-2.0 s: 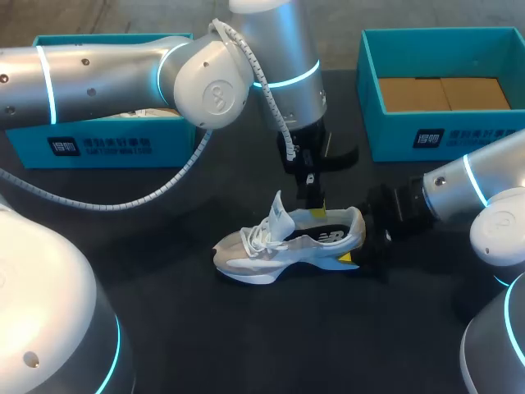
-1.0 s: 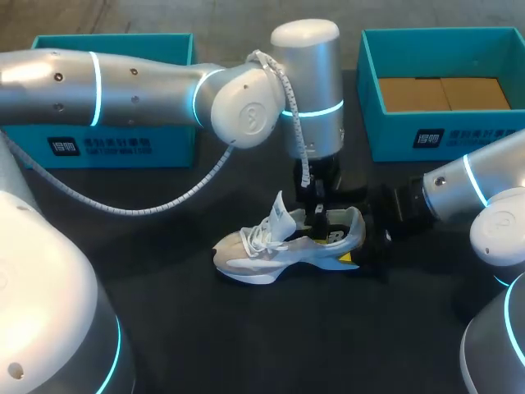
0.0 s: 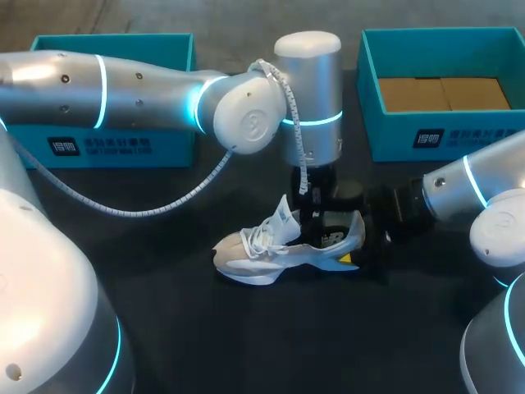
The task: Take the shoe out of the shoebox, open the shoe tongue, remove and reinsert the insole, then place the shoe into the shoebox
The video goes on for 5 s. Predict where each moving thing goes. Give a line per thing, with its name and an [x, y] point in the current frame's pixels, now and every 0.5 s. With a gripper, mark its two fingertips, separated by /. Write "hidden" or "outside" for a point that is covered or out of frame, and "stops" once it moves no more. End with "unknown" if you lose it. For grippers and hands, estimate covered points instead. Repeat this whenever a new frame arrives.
robot's left gripper: [316, 252]/[314, 258] [316, 250]/[313, 260] [312, 251]/[311, 252] [311, 248]/[310, 249] [311, 238]/[311, 239] [312, 232]/[311, 233] [316, 227]/[316, 228] [326, 224]/[326, 225] [330, 213]/[324, 232] [328, 214]/[321, 235] [322, 225]/[321, 228]

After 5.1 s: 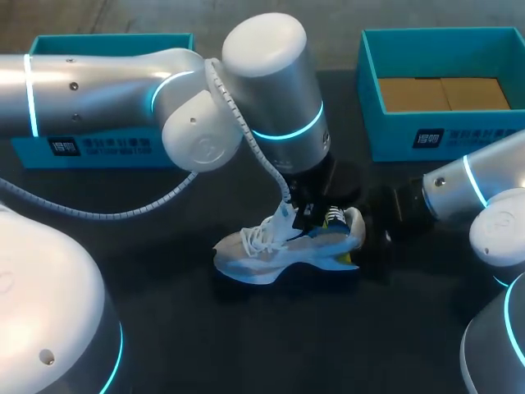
robot's left gripper: [321, 226]/[321, 226] [323, 221]/[323, 222] [317, 226]/[317, 226] [316, 224]/[316, 225] [319, 219]/[319, 220] [323, 203]/[322, 204] [311, 205]/[310, 206] [310, 216]/[310, 217] [318, 223]/[316, 230] [329, 215]/[326, 233] [331, 211]/[330, 233]

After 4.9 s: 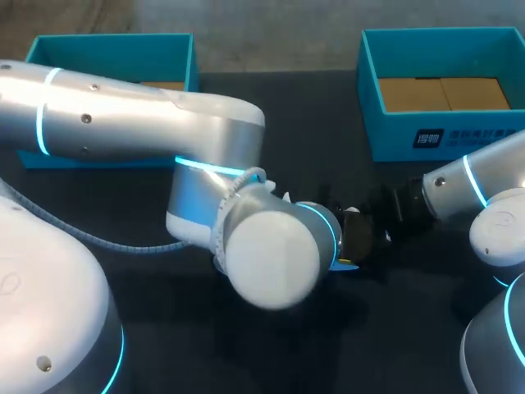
blue and black insole: [299, 231] [300, 229] [301, 228] [301, 228] [306, 224] [315, 215] [324, 206] [329, 195] [331, 183] [330, 168] [322, 144]
robot's left gripper: [331, 212]/[330, 234] [331, 210]/[330, 230] [327, 214]/[327, 228] [330, 216]/[330, 219] [329, 206]/[329, 208] [342, 188]/[343, 190] [358, 170]/[359, 172] [362, 147]/[363, 149] [358, 146]/[359, 148] [364, 136]/[365, 138] [352, 109]/[353, 111]

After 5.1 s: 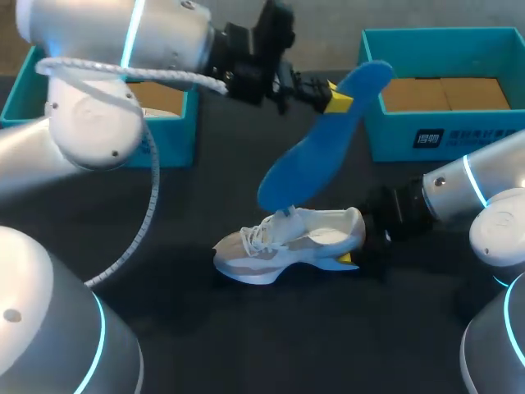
blue and black insole: [320, 140] [305, 120] [296, 111] [296, 112] [295, 113] [292, 111] [285, 106] [279, 102] [274, 93] stops
robot's left gripper: [348, 103]/[349, 105] [325, 77]/[325, 78] [303, 64]/[303, 65] [297, 68]/[297, 69] [297, 69]/[296, 70] [300, 42]/[300, 42] [298, 26]/[297, 25] [284, 44]/[283, 43] [274, 35]/[273, 35] stops

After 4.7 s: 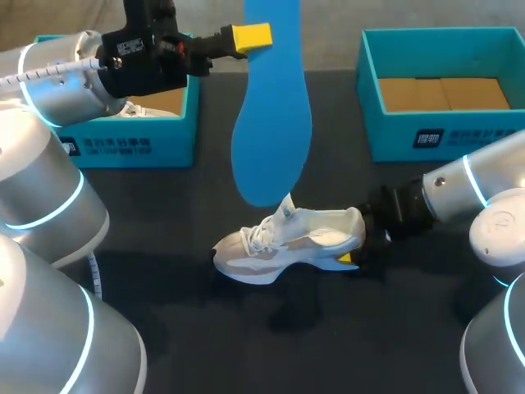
robot's right gripper: [338, 259]/[334, 229] [338, 262]/[334, 226] [338, 253]/[337, 218] [344, 247]/[347, 211] [346, 239]/[348, 202] [350, 230]/[352, 193] [356, 227]/[357, 189] [357, 226]/[356, 189] [356, 226]/[354, 189] [351, 224]/[346, 187] [331, 219]/[323, 184]

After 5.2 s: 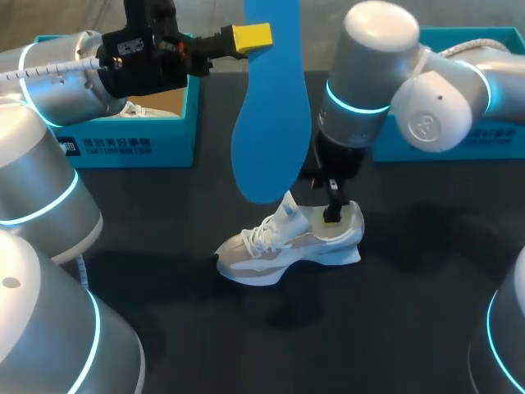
white and beige sneaker: [290, 241] [290, 241] [290, 241] [288, 233] [285, 214] [294, 204] [299, 195] [286, 203] [277, 210] [277, 215] [277, 215]
robot's right gripper: [326, 224]/[318, 190] [324, 229]/[319, 209] [323, 223]/[323, 221] [323, 221]/[323, 219] [327, 212]/[328, 211] [329, 214]/[331, 213] [322, 215]/[325, 215] [313, 221]/[315, 222] [302, 229]/[305, 229] [295, 231]/[305, 232] [280, 213]/[320, 213]

